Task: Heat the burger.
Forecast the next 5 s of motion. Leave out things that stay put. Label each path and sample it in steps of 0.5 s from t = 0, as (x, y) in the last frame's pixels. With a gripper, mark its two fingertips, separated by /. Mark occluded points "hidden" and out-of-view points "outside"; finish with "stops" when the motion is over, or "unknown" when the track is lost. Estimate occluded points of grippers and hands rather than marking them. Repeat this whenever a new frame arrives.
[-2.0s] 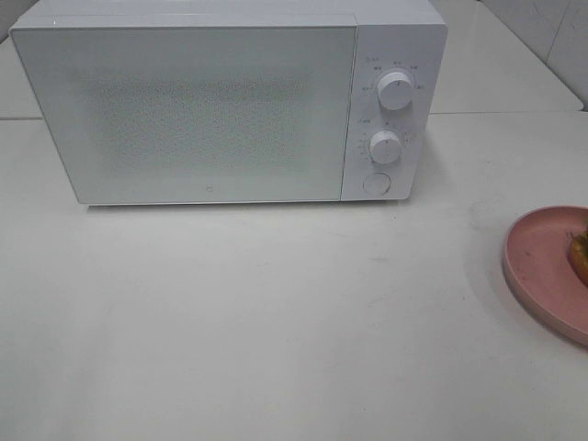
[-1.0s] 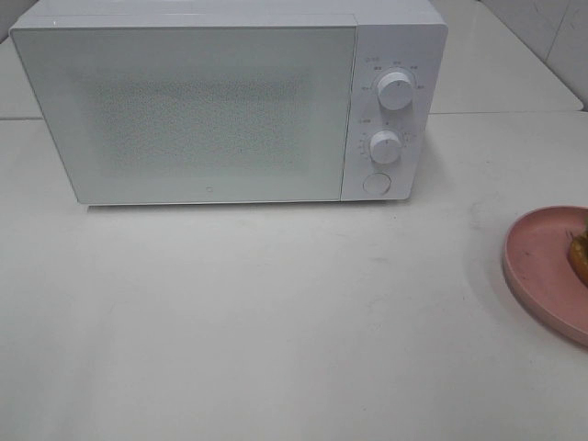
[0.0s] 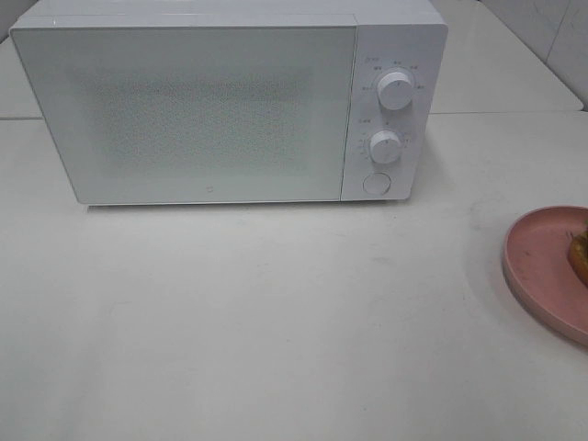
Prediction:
black robot gripper: outside outside (563, 112)/(567, 91) (528, 118)/(532, 98) (494, 131)/(499, 112) (457, 160)/(461, 142) (420, 189)/(424, 171) (394, 206)/(398, 189) (406, 184)/(412, 172) (429, 198)/(428, 183) (420, 204)/(419, 190)

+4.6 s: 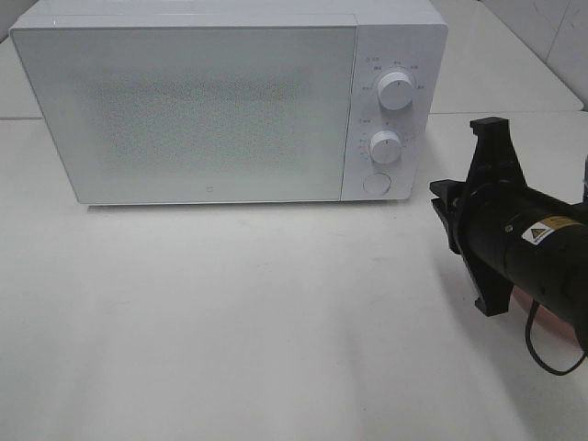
white microwave door: (195, 115) (195, 115) (195, 115) (195, 115) (195, 115) (195, 115) (195, 115) (193, 126) (168, 155) (128, 191) (118, 198)
black robot gripper: (434, 202)/(432, 186) (417, 205)/(416, 191) (401, 208)/(400, 195) (390, 188)/(390, 177) (376, 190)/(375, 181) (375, 189)/(374, 181) (374, 188)/(374, 180) (373, 186)/(373, 179) (373, 186)/(373, 178) (374, 186)/(374, 178) (378, 184)/(378, 176)

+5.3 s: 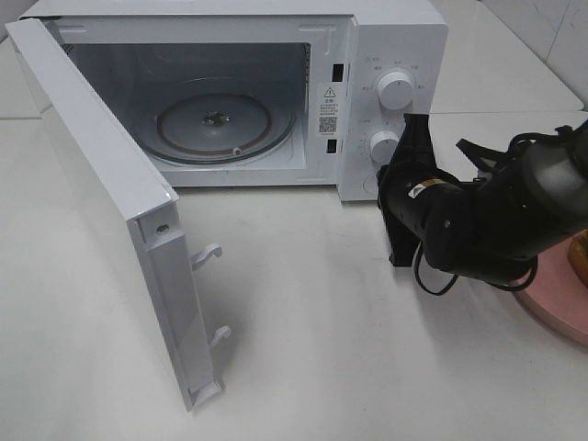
black robot gripper: (381, 182)/(381, 173) (387, 202)/(386, 194) (400, 222)/(399, 215) (437, 246)/(439, 240) (474, 269)/(480, 265) (484, 272)/(505, 261) (494, 275)/(530, 258) (494, 295)/(531, 277) (494, 299)/(528, 282) (496, 308)/(527, 289) (514, 307)/(529, 293)

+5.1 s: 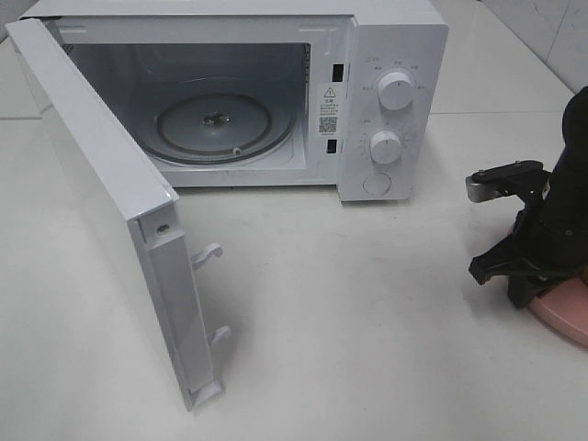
pink plate: (586, 274) hidden hidden hidden (586, 252) (586, 251) (572, 248) (533, 243) (494, 239) (448, 239) (404, 231)
burger: (586, 246) hidden hidden hidden hidden hidden hidden hidden (500, 191) (438, 185) (384, 176)
black robot gripper: (518, 306)/(529, 294) (542, 302)/(552, 290) (565, 298)/(575, 286) (582, 304)/(586, 293) (586, 304)/(586, 292) (586, 309)/(586, 295) (577, 312)/(577, 297) (548, 311)/(549, 296) (519, 311)/(522, 294) (493, 306)/(495, 289) (462, 294)/(463, 278)

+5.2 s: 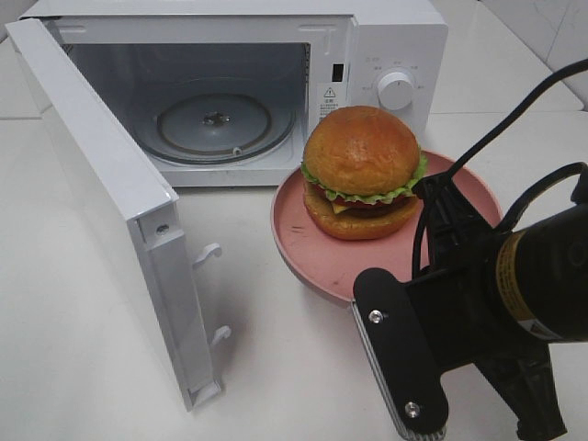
pink plate: (387, 228) (380, 215) (373, 205) (366, 209) (339, 200) (313, 190) (287, 181) (263, 177) (237, 164) (222, 154) (218, 144)
burger: (363, 173) (355, 161) (348, 154) (342, 164) (316, 154) (290, 144) (265, 137) (243, 138) (222, 127) (208, 119) (205, 110)
black robot gripper: (449, 289)/(450, 273) (445, 271)/(447, 255) (443, 255)/(444, 239) (446, 248)/(447, 232) (421, 236)/(422, 220) (396, 223)/(398, 208) (369, 212)/(371, 196) (336, 205)/(337, 190) (301, 189)/(303, 174) (279, 177)/(281, 164) (268, 167)/(269, 154)

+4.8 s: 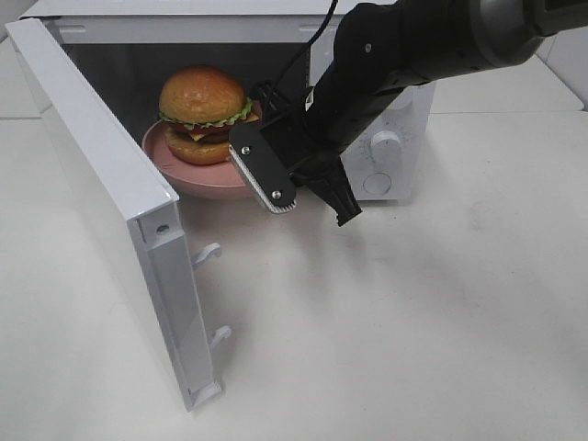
pink plate: (219, 149) (218, 136) (218, 124) (219, 120) stops
burger: (205, 115) (205, 102) (205, 89) (207, 86) stops
black robot gripper: (271, 172)/(273, 158) (263, 160)/(264, 147) (254, 149)/(255, 136) (248, 147)/(249, 134) (244, 148)/(245, 126) (247, 172)/(245, 104) (259, 183)/(256, 91) (275, 191)/(271, 82) (295, 191)/(292, 80) (321, 207)/(318, 90) (347, 222)/(345, 100)

